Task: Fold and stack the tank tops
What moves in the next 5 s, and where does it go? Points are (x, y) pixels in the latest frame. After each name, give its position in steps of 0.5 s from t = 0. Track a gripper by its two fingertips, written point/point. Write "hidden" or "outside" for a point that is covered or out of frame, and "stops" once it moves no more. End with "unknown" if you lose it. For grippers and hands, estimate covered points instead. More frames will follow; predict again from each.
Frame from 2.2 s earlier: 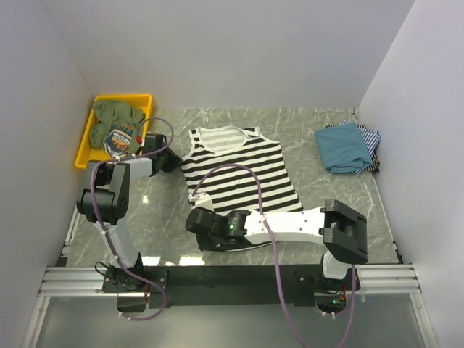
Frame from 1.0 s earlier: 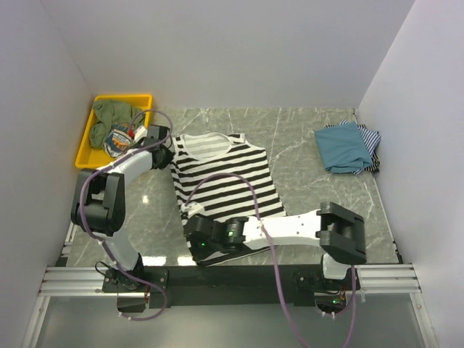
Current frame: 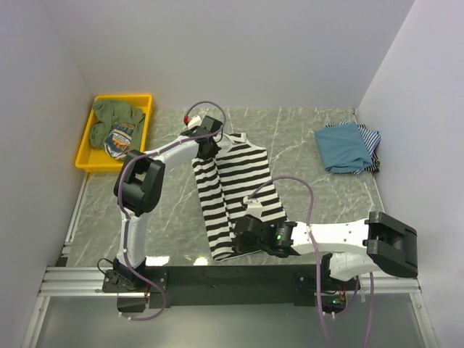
black-and-white striped tank top: (238, 197) (238, 197) (238, 197) (238, 197) (238, 197) (229, 199) (221, 201) (223, 201) (226, 202) (226, 203) (225, 206)
robot's left gripper: (212, 154)/(212, 154) (214, 151)/(222, 146) (221, 192)/(221, 192) (231, 216)/(231, 216) (230, 221)/(230, 221) (203, 211)/(203, 211) (206, 204)/(206, 204) (223, 240)/(223, 240) (229, 248)/(229, 248) (224, 251)/(224, 251) (207, 258)/(213, 259)
robot's right gripper: (234, 244)/(234, 244) (239, 234)/(247, 234) (258, 166)/(265, 168) (244, 151)/(247, 151) (250, 160)/(254, 161) (255, 183)/(260, 184) (255, 164)/(261, 166) (257, 171)/(263, 173) (272, 163)/(278, 165) (283, 143)/(288, 146) (288, 162)/(294, 165)

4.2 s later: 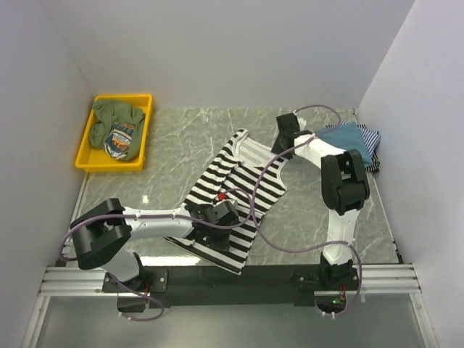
black-and-white striped tank top: (227, 202) (226, 205) (224, 207) (224, 207) (224, 207) (227, 206) (243, 197) (248, 193) (245, 193) (243, 193) (240, 194)
robot's left gripper: (227, 250)/(227, 250) (216, 255)/(216, 255) (208, 258)/(216, 260) (209, 276)/(218, 281) (214, 275)/(222, 280) (221, 278)/(221, 278) (245, 264)/(245, 264) (238, 253)/(238, 253) (227, 248)/(227, 248) (219, 249)/(219, 249) (208, 249)/(218, 250)
robot's right gripper: (276, 153)/(282, 155) (285, 147)/(291, 150) (281, 185)/(287, 188) (280, 201)/(286, 204) (280, 198)/(283, 199) (285, 198)/(285, 198) (301, 179)/(301, 179) (300, 170)/(300, 170) (277, 158)/(277, 158) (264, 157)/(264, 157) (260, 152)/(266, 154)

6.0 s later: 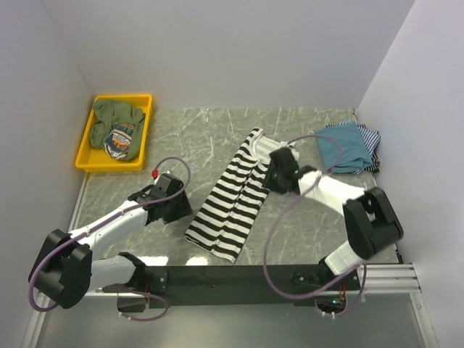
robot's left gripper: (179, 218)/(192, 212) (180, 232)/(191, 227) (181, 237)/(192, 232) (185, 237)/(190, 235) (190, 236)/(190, 236) (196, 247)/(196, 247) stops
robot's right gripper: (263, 186)/(270, 188) (245, 234)/(253, 235) (231, 261)/(242, 261) (229, 263)/(235, 264) (240, 265)/(240, 265) (243, 274)/(248, 273) (250, 269)/(257, 269) (248, 267)/(254, 267) (246, 263)/(252, 263) (249, 265)/(255, 265) (246, 263)/(246, 263)

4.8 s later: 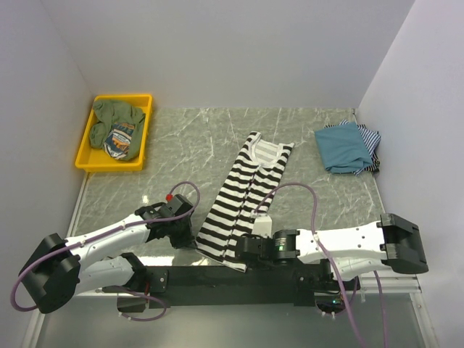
black-and-white striped tank top: (243, 202) (243, 202) (243, 202) (243, 202) (243, 202) (243, 202) (244, 202) (248, 196) (253, 187) (256, 181) (257, 179)
robot's left gripper: (196, 246)/(196, 246) (195, 246)/(195, 246) (194, 247)/(196, 246) (192, 248)/(197, 246) (192, 248)/(197, 246) (194, 247)/(195, 247) (189, 238)/(189, 238) (209, 197)/(209, 197) (234, 172)/(234, 172) (244, 166)/(244, 166) (247, 164)/(247, 164)
robot's right gripper: (250, 262)/(250, 262) (243, 266)/(243, 266) (244, 263)/(247, 263) (240, 268)/(247, 265) (240, 273)/(248, 270) (243, 271)/(243, 271) (228, 275)/(228, 275) (240, 237)/(240, 237) (257, 215)/(257, 215) (267, 207)/(267, 207) (272, 204)/(273, 204)

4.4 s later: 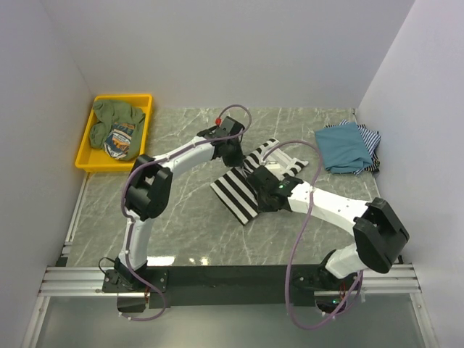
robot's left gripper: (243, 165)/(243, 165) (247, 165)/(247, 165) (242, 157)/(250, 154) (227, 161)/(230, 160) (222, 181)/(224, 180) (218, 184)/(222, 182) (218, 184)/(221, 183) (217, 182)/(223, 178) (208, 190)/(214, 184) (212, 189)/(217, 183) (216, 186)/(217, 185)
robot's right gripper: (265, 207)/(265, 207) (271, 205)/(271, 205) (273, 193)/(282, 194) (268, 187)/(276, 188) (276, 189)/(282, 190) (269, 184)/(276, 184) (249, 211)/(255, 210) (248, 215)/(256, 213) (244, 218)/(253, 213) (243, 220)/(252, 214) (247, 217)/(247, 217)

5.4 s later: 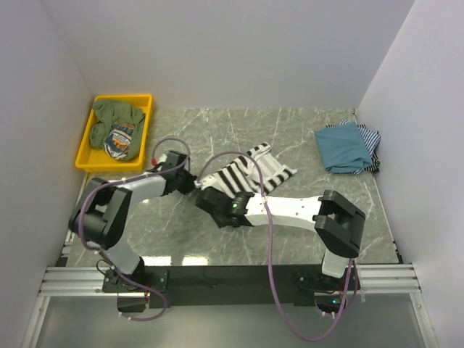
black-and-white striped tank top: (244, 182) (209, 195) (215, 191) (229, 185) (238, 182) (249, 184) (259, 187) (264, 189) (264, 189) (262, 189) (256, 186)
robot's left gripper: (198, 185)/(198, 185) (162, 176)/(162, 176) (188, 159)/(188, 159) (223, 147)/(223, 147) (248, 150)/(248, 150) (264, 158)/(264, 158) (279, 163)/(281, 162) (275, 155)/(284, 151) (223, 149)/(231, 144) (227, 174)/(235, 170) (211, 176)/(219, 171)
robot's right gripper: (222, 217)/(222, 217) (176, 224)/(176, 224) (196, 206)/(196, 206) (230, 195)/(230, 195) (255, 197)/(255, 197) (268, 205)/(268, 205) (277, 209)/(277, 209) (282, 199)/(291, 205) (283, 193)/(292, 197) (277, 191)/(285, 195) (249, 181)/(256, 183)

